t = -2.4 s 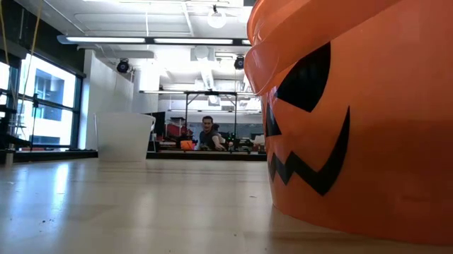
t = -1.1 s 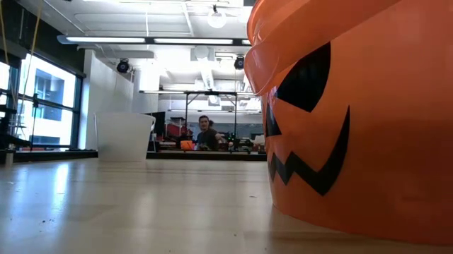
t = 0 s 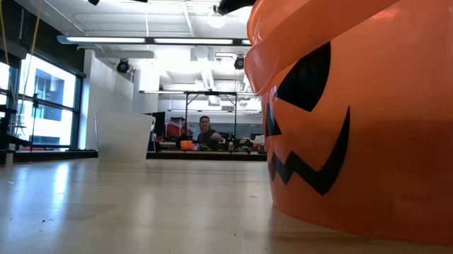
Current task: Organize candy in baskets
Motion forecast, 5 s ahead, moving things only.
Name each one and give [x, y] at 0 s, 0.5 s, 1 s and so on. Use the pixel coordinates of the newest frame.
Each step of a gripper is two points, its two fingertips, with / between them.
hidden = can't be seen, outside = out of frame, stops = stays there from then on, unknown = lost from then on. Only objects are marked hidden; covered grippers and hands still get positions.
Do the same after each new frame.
robot's right gripper: [222, 23]/[222, 23] [221, 21]/[221, 21] [222, 23]/[222, 23] outside [203, 0]/[203, 0] outside outside outside outside outside outside

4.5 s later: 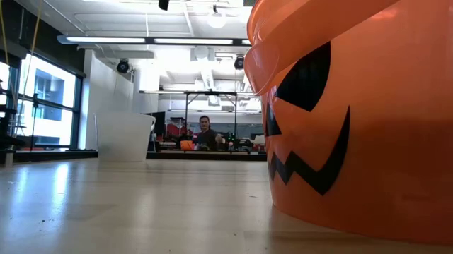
teal wrapped candy: hidden hidden hidden [156, 26] [121, 79] hidden hidden hidden hidden hidden hidden
robot's left gripper: outside outside outside [165, 20]/[165, 20] [128, 67]/[128, 67] [128, 88]/[132, 87] [165, 58]/[166, 50] [171, 57]/[173, 50] [167, 62]/[169, 56] [161, 67]/[163, 63] [158, 69]/[160, 66]
robot's right gripper: outside outside outside/[211, 2] [201, 2]/[215, 15] [205, 18]/[219, 32] [205, 20]/[219, 35] [309, 76]/[326, 77] [319, 134]/[345, 138] [316, 149]/[342, 159] [335, 158]/[363, 164] [341, 171]/[370, 175]

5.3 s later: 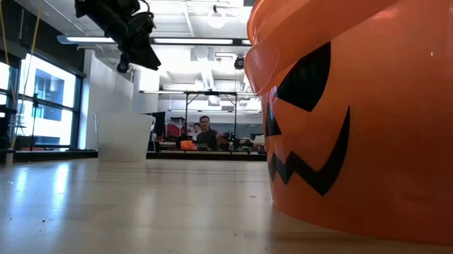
robot's left gripper: [158, 69]/[160, 66] [158, 70]/[160, 66] [167, 55]/[168, 48] [197, 15]/[197, 5] [216, 30]/[218, 19] [219, 25]/[221, 13] [235, 27]/[237, 15] stops
robot's right gripper: [343, 193]/[373, 197] [358, 192]/[361, 193] [316, 142]/[317, 142] [242, 61]/[242, 61] [226, 29]/[226, 29] [232, 44]/[232, 44] [230, 41]/[230, 41] [230, 42]/[230, 42] [231, 44]/[231, 44] [231, 39]/[231, 39] [228, 40]/[228, 40]

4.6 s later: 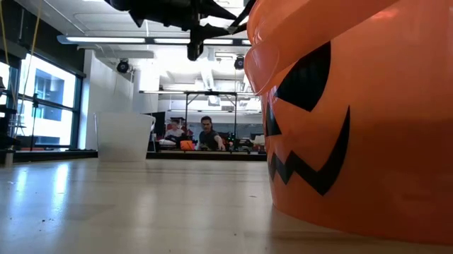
small dark wrapped candy: [231, 30] [230, 30] [229, 25] [229, 18] [229, 13] hidden hidden hidden hidden hidden hidden
robot's left gripper: [234, 29]/[236, 18] [234, 29]/[236, 17] [234, 27]/[235, 15] [235, 25]/[235, 13] [235, 17]/[235, 15] [236, 12]/[236, 12] [216, 42]/[216, 42] [134, 93]/[134, 93] [123, 98]/[126, 98] [157, 84]/[161, 78] [185, 63]/[189, 55]
robot's right gripper: [230, 40]/[230, 40] [228, 39]/[228, 39] [226, 34]/[226, 34] [226, 20]/[226, 20] [228, 22]/[228, 23] [226, 18]/[232, 28] [228, 16]/[239, 34] [251, 43]/[266, 59] [272, 62]/[290, 77] [344, 93]/[361, 96] [353, 118]/[364, 118]

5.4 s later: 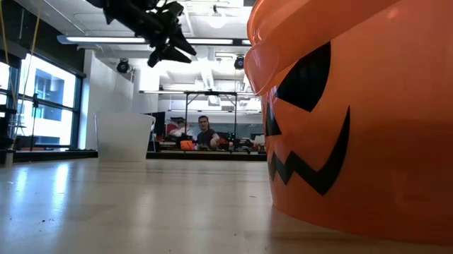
robot's left gripper: [191, 62]/[195, 55] [199, 67]/[203, 60] [203, 58]/[206, 51] [203, 58]/[206, 51] [203, 58]/[206, 51] [202, 60]/[205, 53] [205, 59]/[208, 52] [211, 54]/[214, 46] [213, 54]/[215, 45] [211, 57]/[213, 48] [206, 62]/[208, 54]
robot's right gripper: [349, 139]/[360, 141] [342, 149]/[347, 150] [350, 175]/[355, 173] [355, 182]/[358, 182] [357, 172]/[358, 172] [359, 123]/[359, 123] [412, 72]/[412, 72] [378, 34]/[379, 35] [366, 4]/[376, 25] [394, 17]/[411, 45] outside

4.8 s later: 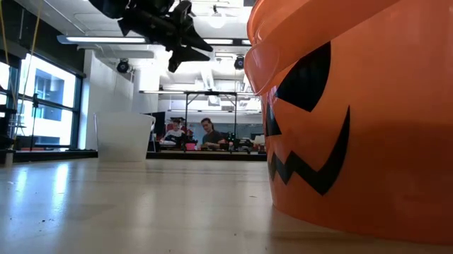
robot's left gripper: [210, 58]/[212, 50] [202, 64]/[204, 57] [204, 55]/[207, 48] [206, 53]/[208, 45] [201, 57]/[203, 49] [199, 56]/[201, 49] [211, 45]/[212, 36] [219, 27]/[220, 16] stops
robot's right gripper: [452, 56]/outside outside outside outside outside outside outside outside outside outside outside

